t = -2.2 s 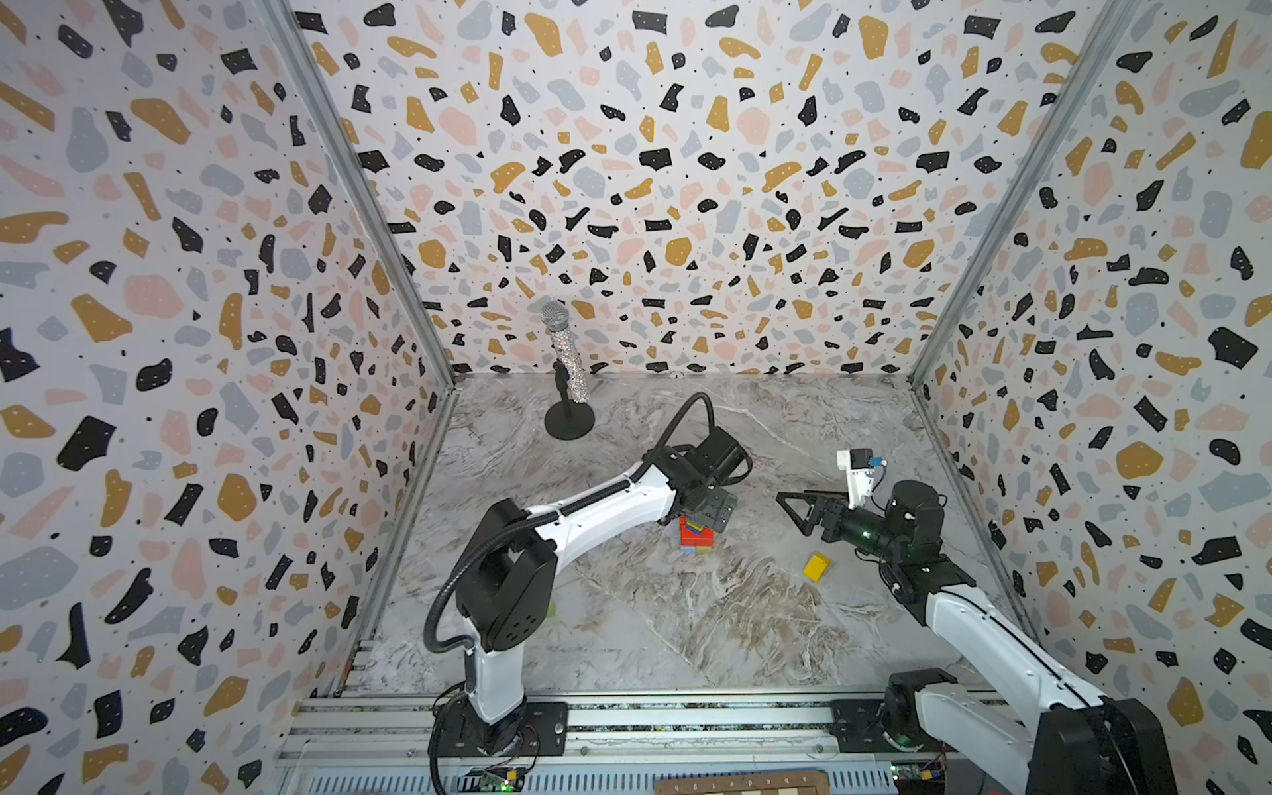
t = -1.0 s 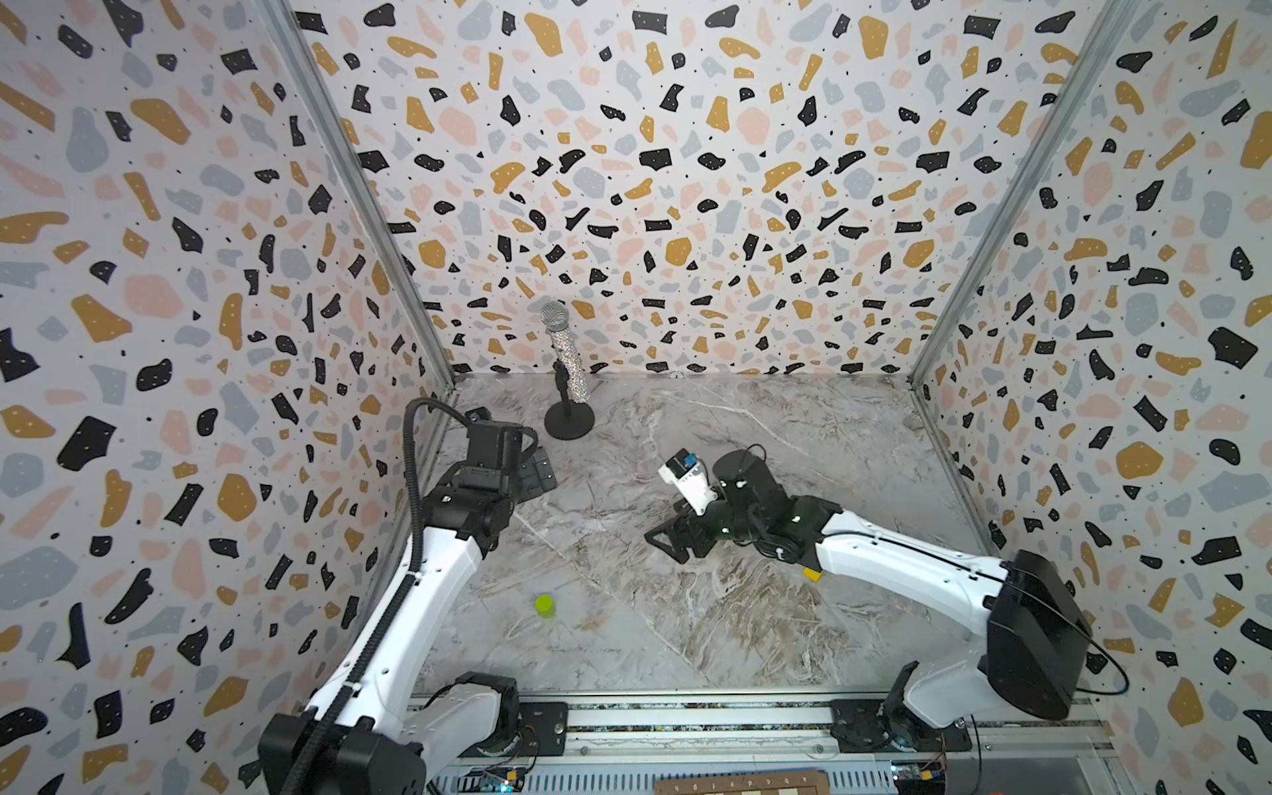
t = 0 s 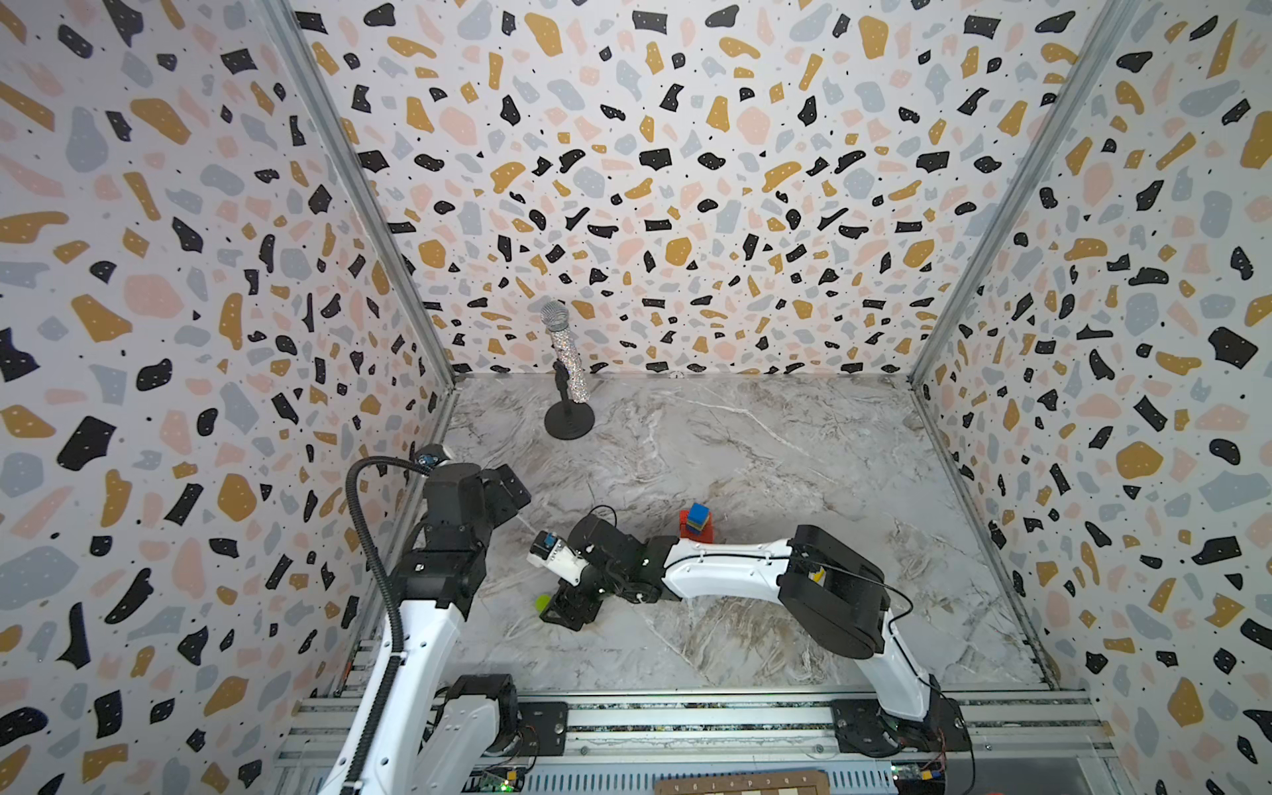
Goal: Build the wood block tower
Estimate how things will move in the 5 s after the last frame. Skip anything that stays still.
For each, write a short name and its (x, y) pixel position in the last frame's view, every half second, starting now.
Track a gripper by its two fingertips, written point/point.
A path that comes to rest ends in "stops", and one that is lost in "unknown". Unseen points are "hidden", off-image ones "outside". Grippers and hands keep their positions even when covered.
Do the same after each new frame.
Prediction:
green cylinder block: (543, 604) (543, 604) (543, 604) (547, 601) (571, 567) (618, 504) (677, 489) (697, 496) stops
robot's left gripper: (459, 504)/(510, 472) (466, 501)/(516, 471) (467, 500)/(517, 470) (470, 499)/(519, 469) (466, 486)/(517, 456) (488, 480)/(536, 455) (539, 488)/(587, 472) (546, 493)/(595, 479) stops
robot's right gripper: (542, 616)/(560, 584) (532, 617)/(548, 591) (535, 611)/(545, 596) (538, 608)/(547, 594) (556, 570)/(566, 556) (614, 510)/(625, 496) (670, 493)/(682, 481) (691, 499)/(704, 489) stops

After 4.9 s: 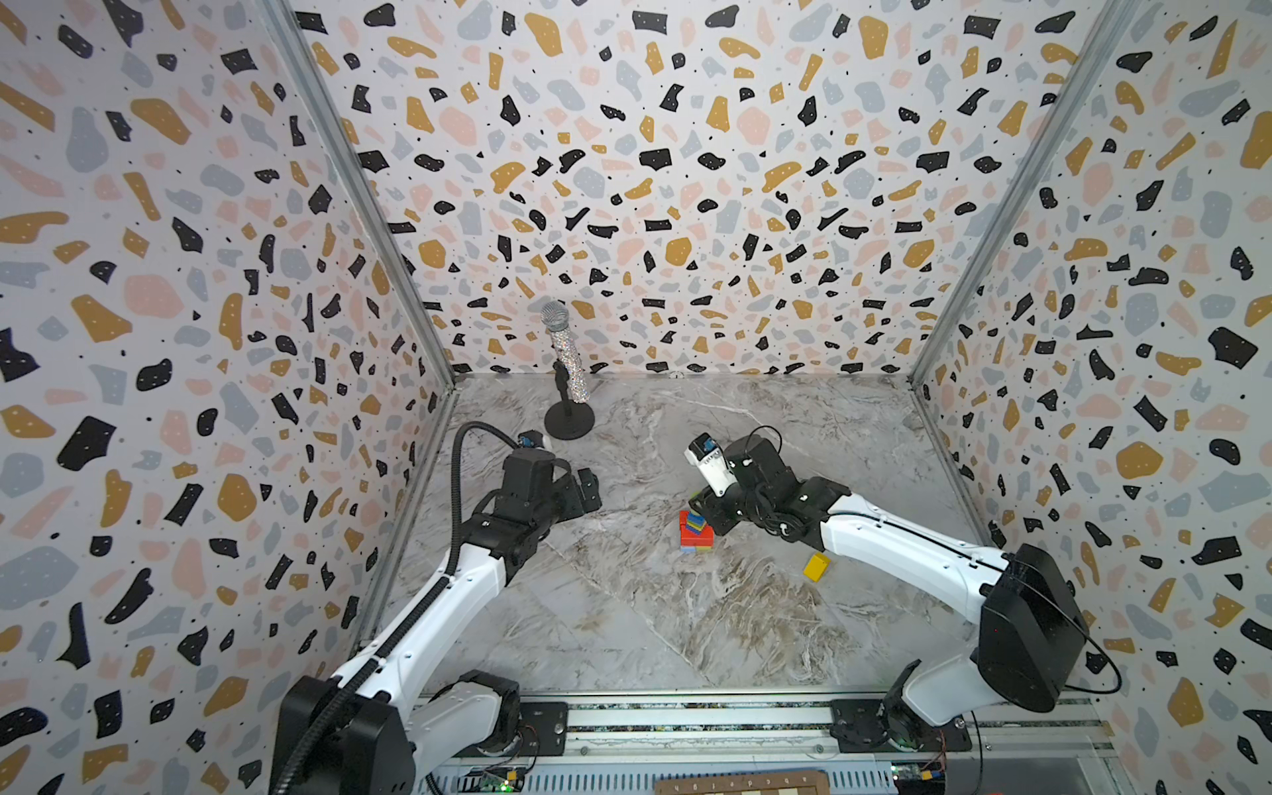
robot's left gripper: (547, 494)/(596, 480) (547, 494)/(596, 480) (547, 494)/(596, 480) (547, 494)/(596, 480) (546, 493)/(595, 480) (546, 493)/(595, 480) (546, 493)/(595, 480) (565, 524)/(614, 513) (569, 544)/(618, 535) (573, 552)/(621, 545) (575, 552)/(623, 546)
robot's right gripper: (691, 503)/(703, 494) (691, 506)/(704, 496) (691, 505)/(703, 495) (690, 505)/(703, 495) (690, 506)/(703, 496) (688, 508)/(705, 494) (690, 501)/(712, 484) (772, 479)/(798, 478) (806, 554)/(830, 560) (806, 569)/(834, 579) (803, 564)/(828, 572)

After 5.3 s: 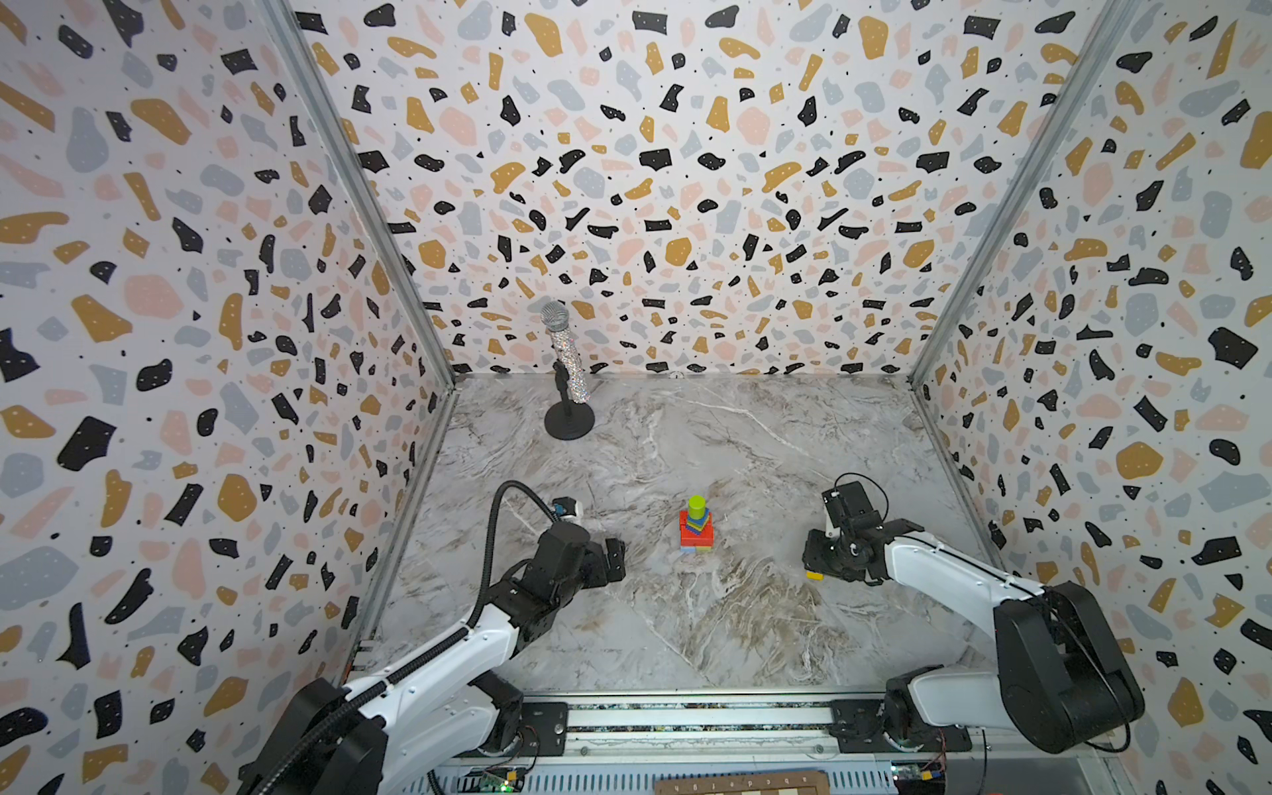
yellow block: (815, 566) (815, 558) (775, 496) (731, 473) (703, 482) (698, 491) stops
robot's left gripper: (575, 553)/(623, 546) (573, 552)/(621, 545) (572, 535)/(621, 527) (569, 502)/(620, 496) stops
robot's right gripper: (805, 558)/(825, 563) (806, 548)/(822, 550) (767, 487)/(783, 484) (720, 458)/(736, 451) (696, 477)/(712, 469) (687, 489)/(701, 480) (686, 493)/(700, 484) stops

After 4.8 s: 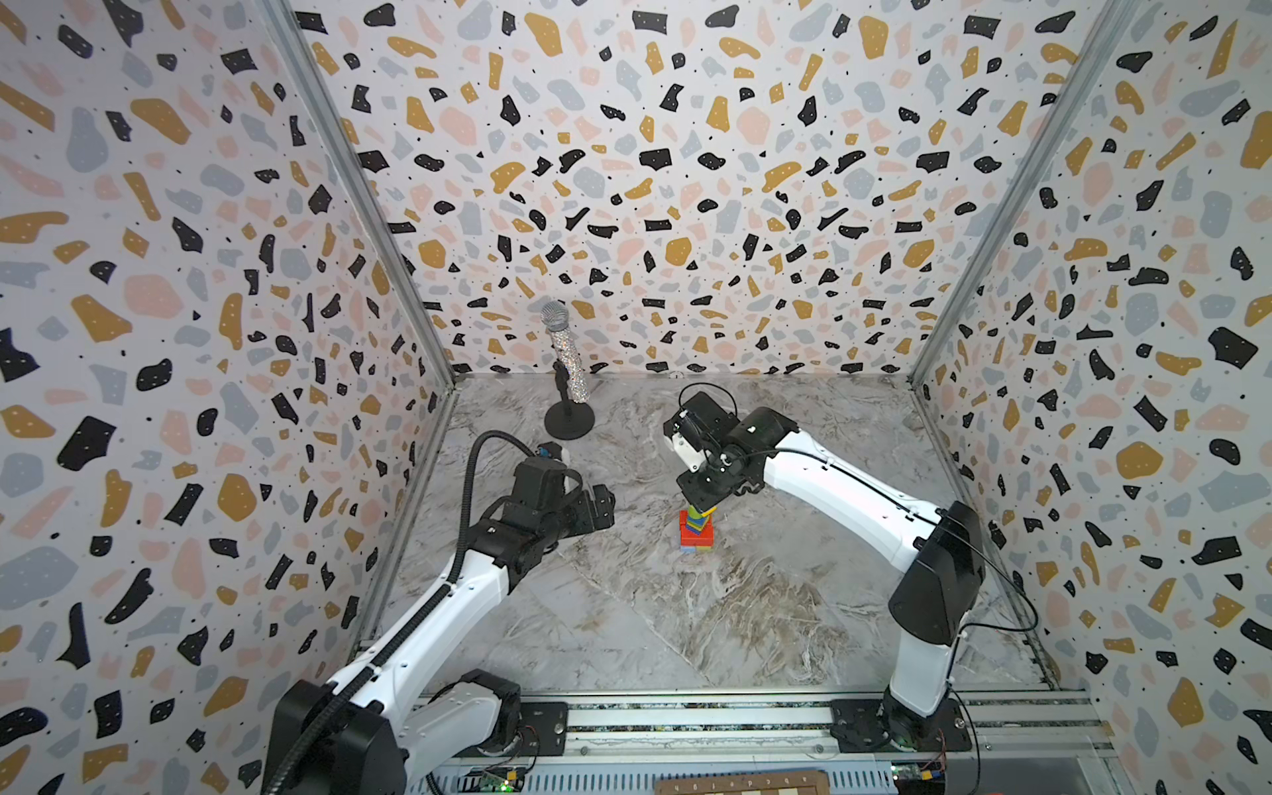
robot's left gripper: (565, 509)/(613, 499) (564, 509)/(612, 499) (563, 509)/(612, 499) (563, 510)/(611, 499) (563, 510)/(611, 499) (563, 510)/(612, 499) (564, 510)/(612, 499) (558, 510)/(607, 498) (521, 475)/(575, 458) (479, 504)/(532, 480) (456, 507)/(511, 489)
robot's right gripper: (690, 499)/(704, 489) (689, 496)/(703, 486) (688, 496)/(702, 486) (689, 500)/(703, 490) (688, 499)/(702, 489) (688, 499)/(702, 489) (685, 501)/(708, 484) (694, 473)/(723, 456) (802, 458)/(856, 454) (830, 520)/(885, 522) (854, 503)/(911, 514)

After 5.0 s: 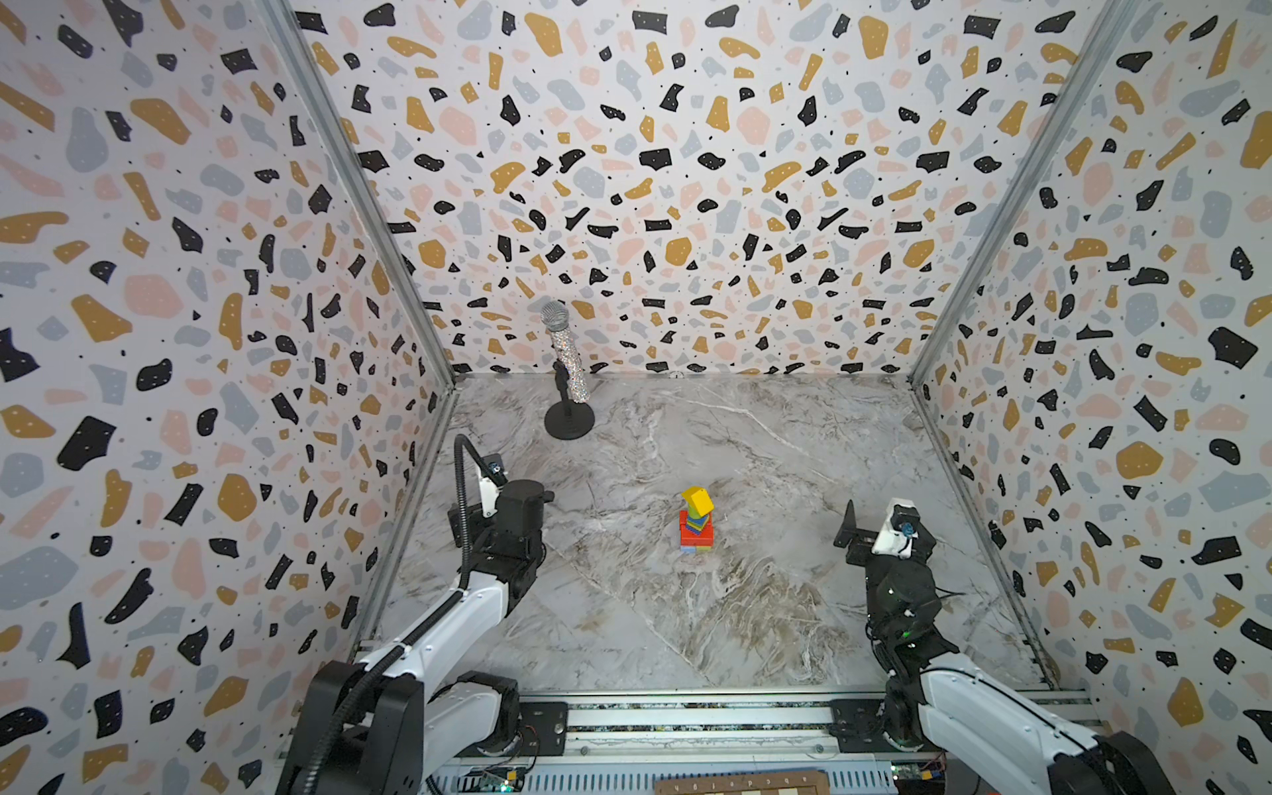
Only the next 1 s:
robot's left gripper: (456, 507)/(511, 489) (472, 504)/(524, 491) (476, 490)/(528, 477)

